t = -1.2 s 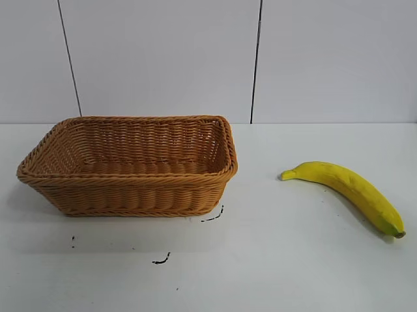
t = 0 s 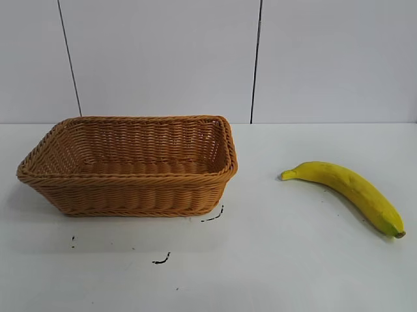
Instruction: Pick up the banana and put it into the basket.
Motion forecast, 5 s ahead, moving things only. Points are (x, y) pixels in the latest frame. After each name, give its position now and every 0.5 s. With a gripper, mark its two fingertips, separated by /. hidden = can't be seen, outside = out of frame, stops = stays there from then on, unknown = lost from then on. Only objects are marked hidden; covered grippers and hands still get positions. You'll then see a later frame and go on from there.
yellow banana: (352, 190) (352, 190) (352, 190) (352, 190) (352, 190) (351, 190) (363, 151) (341, 82) (245, 64) (161, 84) (126, 111)
black robot gripper: outside outside outside (335, 182)/(386, 172) (329, 193)/(376, 182) (336, 196)/(370, 187) (355, 159)/(385, 149) (333, 92)/(363, 81) (240, 74)/(267, 60) (160, 95)/(180, 81) (127, 122)/(142, 110)

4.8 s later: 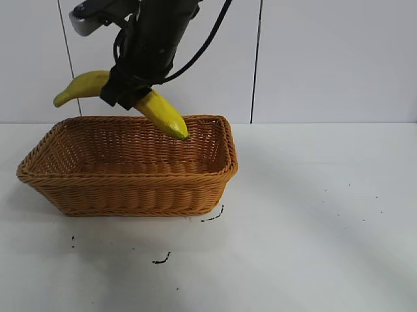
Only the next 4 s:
yellow banana: (125, 98) (127, 131) (137, 138) (145, 151) (154, 164) stops
black robot gripper: (126, 109)/(141, 97) (128, 140)/(144, 128) (137, 148)/(152, 135) (140, 124)/(176, 113) (143, 101)/(199, 91) (265, 98)/(322, 96) (322, 95)/(380, 99) (346, 70)/(410, 74) outside

